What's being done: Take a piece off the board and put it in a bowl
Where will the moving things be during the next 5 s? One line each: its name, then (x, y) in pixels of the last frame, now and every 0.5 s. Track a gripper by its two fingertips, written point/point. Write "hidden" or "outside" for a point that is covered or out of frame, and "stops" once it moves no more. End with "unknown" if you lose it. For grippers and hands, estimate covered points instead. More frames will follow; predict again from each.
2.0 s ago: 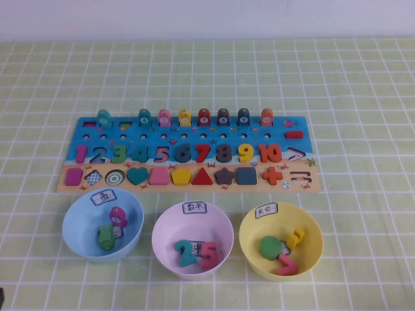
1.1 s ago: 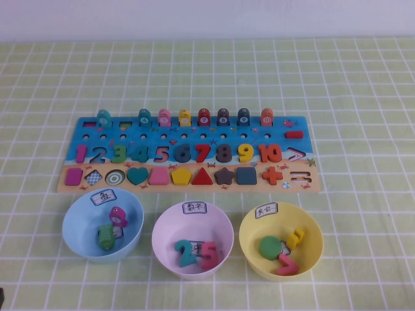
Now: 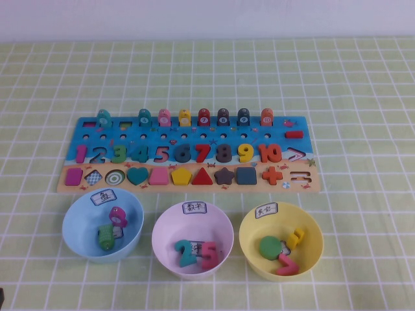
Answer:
robot's right gripper: outside outside outside outside outside (401, 144)/(401, 144) (326, 91)/(326, 91) (283, 108)/(288, 106) (258, 96)/(277, 91) (257, 112)/(276, 106) (263, 118)/(277, 114)

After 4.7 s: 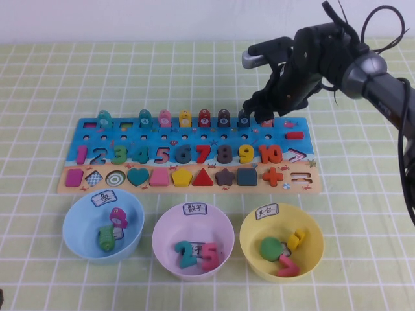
orange fish piece: (267, 117) (267, 114) (267, 97) (257, 89) (231, 170) (219, 200) (181, 204) (125, 201) (102, 208) (115, 225) (124, 234)
robot's right gripper: (258, 118)/(276, 113) (264, 117)/(276, 114) (268, 100)/(280, 97) (247, 47)/(259, 41) (231, 178)/(238, 167) (212, 206)/(218, 193) (211, 206)/(217, 193) (121, 206)/(126, 191) (102, 211)/(107, 197) (95, 223)/(105, 196) (98, 168)/(98, 167)

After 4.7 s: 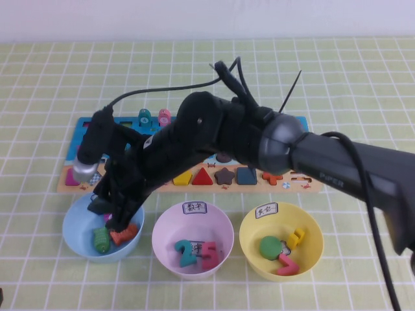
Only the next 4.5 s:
robot's right gripper: (94, 210)/(99, 196) (124, 143)/(124, 143) (231, 148)/(231, 148) (293, 154)/(293, 154) (329, 213)/(329, 213) (392, 209)/(392, 209) outside outside outside outside

